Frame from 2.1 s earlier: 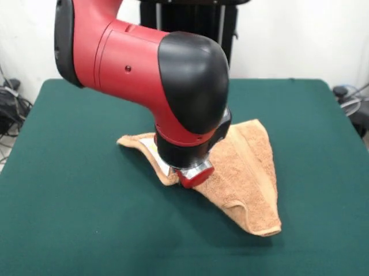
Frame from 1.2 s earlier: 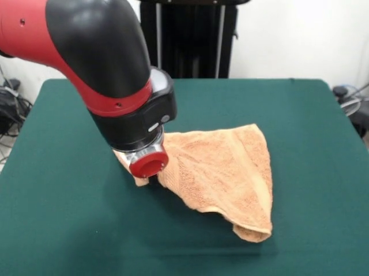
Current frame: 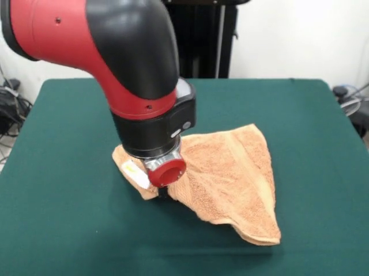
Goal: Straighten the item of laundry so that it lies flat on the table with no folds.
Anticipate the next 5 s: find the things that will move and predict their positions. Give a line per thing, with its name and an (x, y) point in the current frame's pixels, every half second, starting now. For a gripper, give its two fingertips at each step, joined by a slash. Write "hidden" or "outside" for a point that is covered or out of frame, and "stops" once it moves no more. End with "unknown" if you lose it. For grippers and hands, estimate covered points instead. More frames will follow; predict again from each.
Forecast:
orange towel: (208, 176) (208, 173) (194, 170) (171, 172) (161, 176) (153, 177) (149, 189) (138, 220) stops
gripper: (160, 192)/(159, 190) (161, 173)/(159, 171) (143, 149)/(140, 147) (115, 148)/(112, 146) (105, 150)/(103, 148) (98, 149)/(95, 147) (101, 159)/(93, 150) (105, 164)/(87, 144) (104, 164)/(87, 144) (103, 150)/(89, 130) (135, 150)/(124, 131)

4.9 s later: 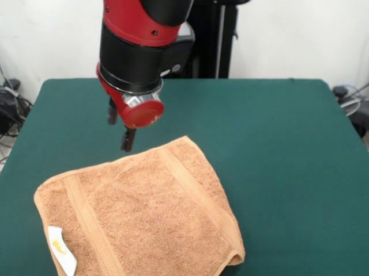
orange towel: (138, 220) (138, 220) (138, 220) (138, 220) (138, 220) (138, 220) (137, 221) (123, 225) (94, 234) (72, 239) (68, 239)
gripper: (119, 145)/(107, 125) (157, 161)/(146, 144) (156, 191)/(145, 174) (144, 218)/(134, 202) (144, 233)/(134, 217) (148, 236)/(139, 220) (148, 236)/(137, 221) (141, 240)/(129, 225) (99, 254)/(86, 240) (47, 265)/(36, 251) (52, 263)/(41, 249)

